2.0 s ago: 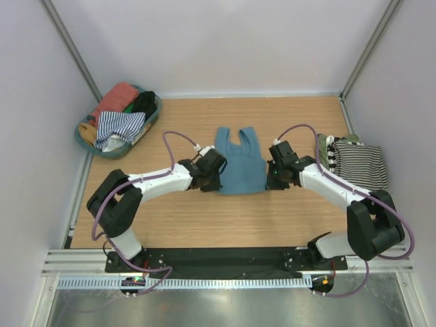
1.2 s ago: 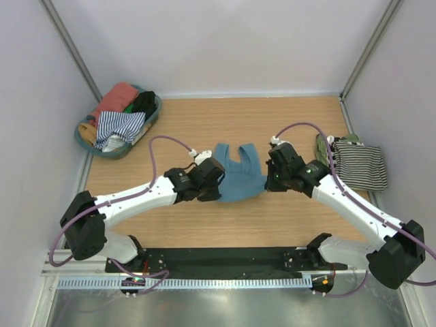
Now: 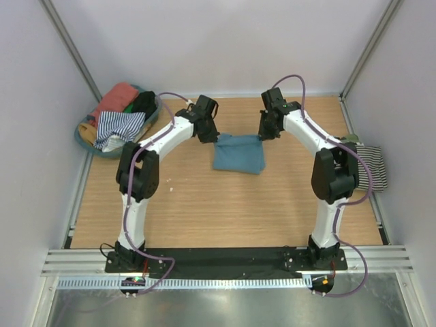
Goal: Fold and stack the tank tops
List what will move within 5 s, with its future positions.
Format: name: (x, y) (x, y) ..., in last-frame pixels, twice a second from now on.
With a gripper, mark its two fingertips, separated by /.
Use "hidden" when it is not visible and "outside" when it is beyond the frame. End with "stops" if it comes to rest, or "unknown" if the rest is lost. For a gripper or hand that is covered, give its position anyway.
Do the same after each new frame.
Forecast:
black-and-white striped tank top: (357, 166) (357, 166) (357, 166) (357, 166) (357, 166) (357, 166) (357, 166) (357, 166) (340, 162) (323, 158) (322, 159)
olive green tank top: (343, 161) (343, 161) (343, 161) (343, 161) (343, 161) (343, 161) (343, 161) (343, 161) (326, 159) (309, 157) (308, 157)
robot's left gripper: (215, 141)/(216, 141) (205, 132)/(220, 125) (217, 135)/(228, 130) (225, 139)/(232, 135) (211, 141)/(226, 134) (223, 156)/(236, 151) (219, 159)/(232, 153) (208, 148)/(221, 141) (204, 150)/(217, 142) (204, 157)/(216, 150) (206, 154)/(219, 147)
robot's right gripper: (262, 139)/(262, 139) (259, 135)/(271, 139) (256, 137)/(260, 138) (252, 161)/(253, 162) (273, 151)/(285, 155) (302, 150)/(319, 152) (310, 158)/(323, 156) (327, 159)/(327, 159) (301, 158)/(301, 158) (272, 149)/(284, 148) (249, 147)/(263, 149)

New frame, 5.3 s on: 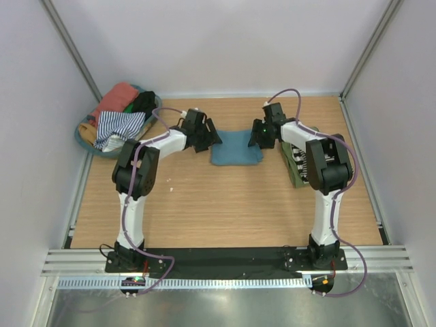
blue tank top: (236, 149) (236, 148) (244, 151) (262, 152) (267, 161) (271, 164) (274, 163) (278, 141) (287, 133) (324, 143) (329, 158)
robot's left gripper: (209, 149)/(221, 142) (217, 146)/(217, 146) (227, 154)/(227, 154) (244, 155)/(244, 155) (242, 167)/(254, 162) (253, 166)/(262, 163) (262, 163)/(263, 163) (260, 148)/(261, 148) (271, 136)/(272, 136) (311, 144)/(312, 144) (316, 159)/(316, 159)
robot's right gripper: (249, 146)/(259, 148) (250, 147)/(250, 147) (257, 142)/(257, 142) (274, 138)/(274, 138) (278, 155)/(279, 155) (279, 155)/(280, 155) (282, 155)/(282, 155) (284, 129)/(284, 129) (300, 123)/(300, 123) (336, 134)/(336, 134) (344, 152)/(344, 152)

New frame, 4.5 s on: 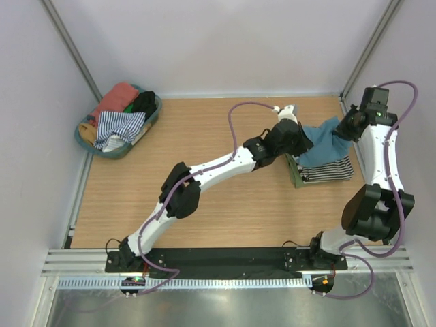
blue tank top: (324, 143) (329, 159) (328, 159) (326, 160) (324, 160) (322, 159) (320, 159) stops
robot's left gripper: (311, 144)/(312, 144) (316, 159)/(316, 159) (300, 162)/(314, 163) (293, 140)/(314, 140) (261, 139)/(280, 135) (250, 146)/(268, 143) (249, 142)/(267, 139) (248, 142)/(267, 139) (237, 138)/(256, 134) (205, 155)/(228, 150) (171, 178)/(194, 175)
robot's right gripper: (336, 134)/(336, 134) (344, 152)/(344, 152) (343, 146)/(352, 158) (352, 129)/(360, 140) (317, 147)/(317, 147) (311, 145)/(311, 145) (310, 131)/(310, 131) (291, 150)/(291, 150) (295, 141)/(295, 141) (282, 131)/(298, 136) (267, 160)/(285, 163)

